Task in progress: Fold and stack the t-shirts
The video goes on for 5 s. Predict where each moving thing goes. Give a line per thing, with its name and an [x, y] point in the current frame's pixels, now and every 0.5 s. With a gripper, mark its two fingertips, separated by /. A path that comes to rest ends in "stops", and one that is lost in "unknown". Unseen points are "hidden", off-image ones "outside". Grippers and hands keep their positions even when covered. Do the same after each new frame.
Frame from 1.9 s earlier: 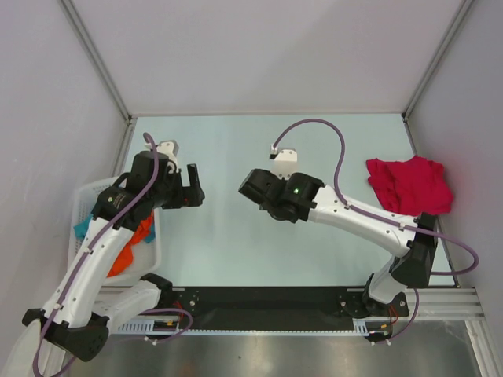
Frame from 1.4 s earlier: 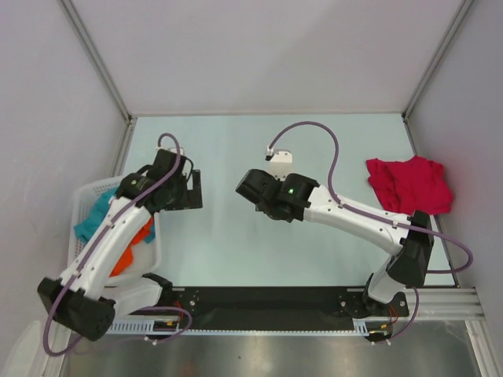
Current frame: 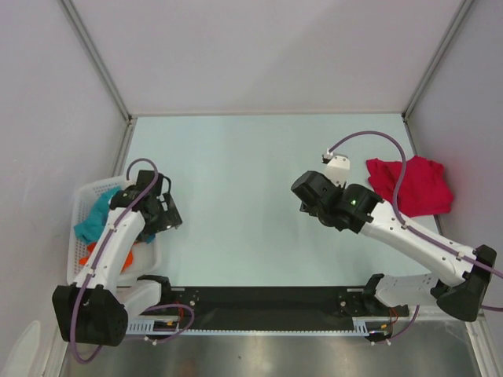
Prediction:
white plastic basket: [115, 231] [122, 228] [136, 221] [183, 197] [174, 183] [153, 180] [133, 177] [122, 177] [120, 181] stops
orange t-shirt: [123, 240] [127, 239] [138, 233] [177, 209] [170, 194] [154, 188] [139, 182] [131, 181] [130, 184] [128, 186] [128, 188]
teal t-shirt: [109, 219] [116, 217] [130, 210] [177, 182] [172, 176] [154, 174] [136, 172] [127, 171] [125, 172] stops
robot's left gripper: [147, 239]/[174, 227] [166, 234]/[167, 233] [179, 223]/[180, 223] [222, 215]/[223, 215] [212, 188]/[212, 188] [177, 167]/[178, 166] [168, 178]/[169, 177] [150, 195]/[151, 194] [145, 201]/[148, 199] [132, 214]/[150, 194] [121, 175]/[145, 160]
robot's right gripper: [308, 200]/[322, 203] [315, 197]/[329, 201] [315, 196]/[329, 199] [320, 195]/[335, 199] [330, 194]/[346, 199] [332, 192]/[348, 196] [329, 188]/[346, 192] [328, 190]/[344, 194] [330, 190]/[346, 195] [326, 191]/[342, 195] [324, 192]/[340, 196]

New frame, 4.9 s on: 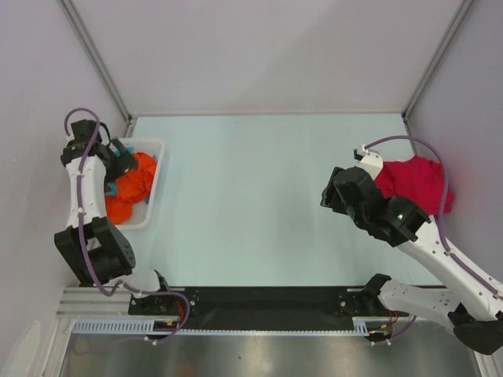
orange t-shirt: [128, 188] [128, 188] [128, 188] [128, 188] [128, 188] [128, 188] [128, 188] [129, 187] [128, 178] [128, 174] [151, 159]
teal t-shirt: [123, 174] [123, 174] [123, 174] [123, 174] [123, 174] [123, 174] [123, 174] [123, 174] [126, 176] [127, 175] [133, 183]
robot's left gripper: [112, 189]/[135, 171] [126, 173]/[152, 160] [126, 187]/[151, 176] [123, 188]/[140, 179] [134, 190]/[146, 183] [120, 201]/[137, 189] [125, 195]/[135, 188] [133, 188]/[133, 188] [126, 153]/[126, 153] [130, 142]/[130, 142] [170, 110]/[170, 110]
robot's right gripper: [325, 192]/[341, 196] [323, 193]/[339, 197] [332, 198]/[349, 202] [331, 199]/[348, 204] [331, 199]/[349, 203] [329, 198]/[346, 202] [328, 198]/[346, 201] [328, 197]/[346, 200] [325, 196]/[342, 200] [323, 195]/[340, 199] [319, 198]/[335, 201]

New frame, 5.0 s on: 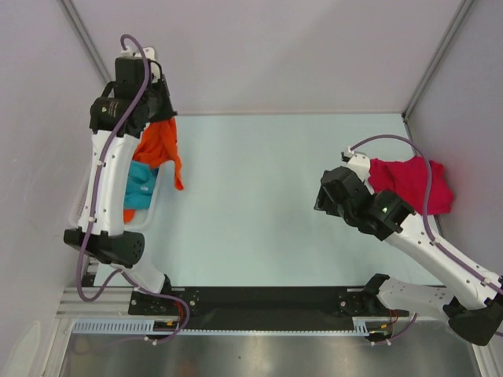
orange t-shirt: [152, 159] [151, 151] [157, 158] [164, 164] [190, 171] [214, 177] [231, 186] [242, 197] [254, 203] stops
teal t-shirt: [134, 183] [140, 199] [141, 196] [141, 192] [144, 191] [146, 191] stops
robot's left gripper: [170, 110]/[170, 110] [148, 95]/[148, 95] [115, 95]/[115, 95] [129, 79]/[129, 79] [228, 126]/[228, 126] [263, 130]/[263, 130] [290, 150]/[290, 150] [308, 167]/[308, 167] [282, 153]/[306, 170] [221, 135]/[253, 139] [185, 173]/[216, 170]
robot's right gripper: [319, 198]/[335, 201] [315, 200]/[332, 203] [310, 203]/[327, 205] [298, 208]/[315, 209] [293, 206]/[311, 208] [280, 205]/[299, 206] [272, 211]/[291, 210] stops

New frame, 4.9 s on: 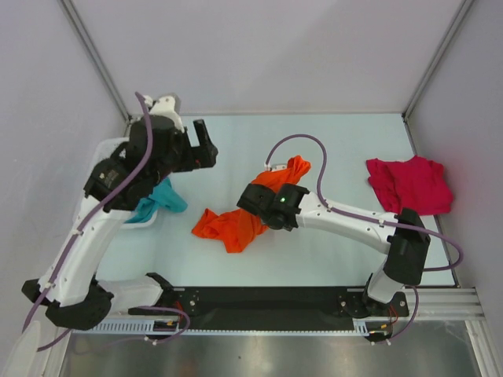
orange t-shirt: [251, 206] [261, 200] [267, 200] [267, 200] [247, 192] [217, 181] [199, 180] [186, 168] [171, 187] [170, 191] [170, 191]
robot's left gripper: [184, 153]/[216, 150] [186, 209]/[214, 205] [206, 224]/[229, 221] [221, 224]/[221, 224] [210, 190]/[210, 190] [151, 139]/[151, 139] [115, 121]/[115, 121] [99, 119]/[99, 119] [119, 121]/[119, 121] [123, 122]/[123, 122] [121, 126]/[121, 126]
robot's right gripper: [273, 214]/[291, 213] [277, 206]/[296, 206] [285, 205]/[305, 205] [284, 202]/[304, 202] [282, 201]/[302, 201] [281, 200]/[305, 201] [283, 197]/[306, 199] [282, 169]/[304, 172] [280, 146]/[303, 150] [266, 153]/[290, 156] [235, 200]/[257, 198]

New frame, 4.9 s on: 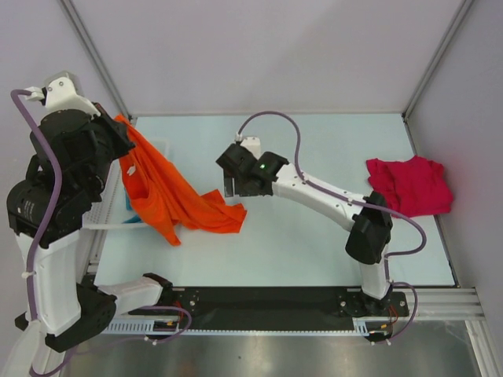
orange t-shirt: [170, 191] [169, 193] [169, 194] [169, 194] [169, 196] [170, 198] [173, 199] [183, 188] [197, 187] [209, 197] [210, 198]
robot's left gripper: [122, 124]/[122, 124] [119, 128]/[119, 128] [120, 130]/[120, 130] [120, 131]/[120, 131] [121, 134]/[121, 134] [122, 136]/[122, 136] [133, 141]/[133, 141] [137, 135]/[137, 135] [101, 140]/[101, 140] [57, 163]/[57, 163] [94, 163]/[94, 163]
robot's right gripper: [234, 190]/[257, 189] [234, 207]/[256, 205] [231, 211]/[251, 208] [230, 213]/[250, 210] [227, 214]/[245, 211] [230, 215]/[238, 214] [235, 214]/[235, 214] [253, 177]/[253, 177] [317, 144]/[317, 144] [344, 132]/[344, 132] [347, 125]/[347, 125]

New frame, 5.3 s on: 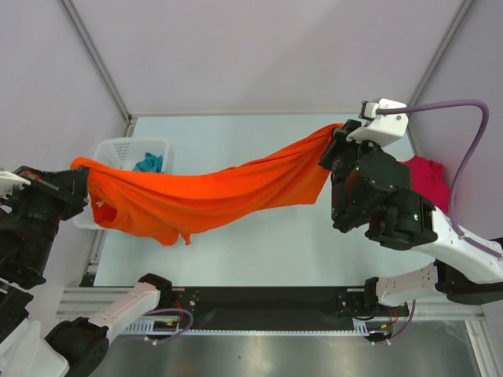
orange t-shirt: [204, 192] [238, 187] [259, 183] [260, 180] stops
robot's left gripper: [85, 164]/[85, 164] [119, 145]/[119, 145] [181, 140]/[181, 140] [191, 141]/[191, 141] [188, 119]/[188, 119] [180, 131]/[203, 123] [178, 144]/[201, 135] [167, 183]/[192, 174] [171, 197]/[196, 189] [177, 210]/[202, 203] [179, 216]/[204, 210]
robot's right gripper: [339, 126]/[339, 126] [363, 119]/[363, 119] [355, 136]/[355, 136] [334, 149]/[334, 149] [337, 125]/[337, 125] [325, 123]/[343, 128] [321, 134]/[340, 139] [306, 172]/[327, 176] [315, 189]/[336, 194] [323, 203]/[344, 208] [327, 207]/[348, 212]

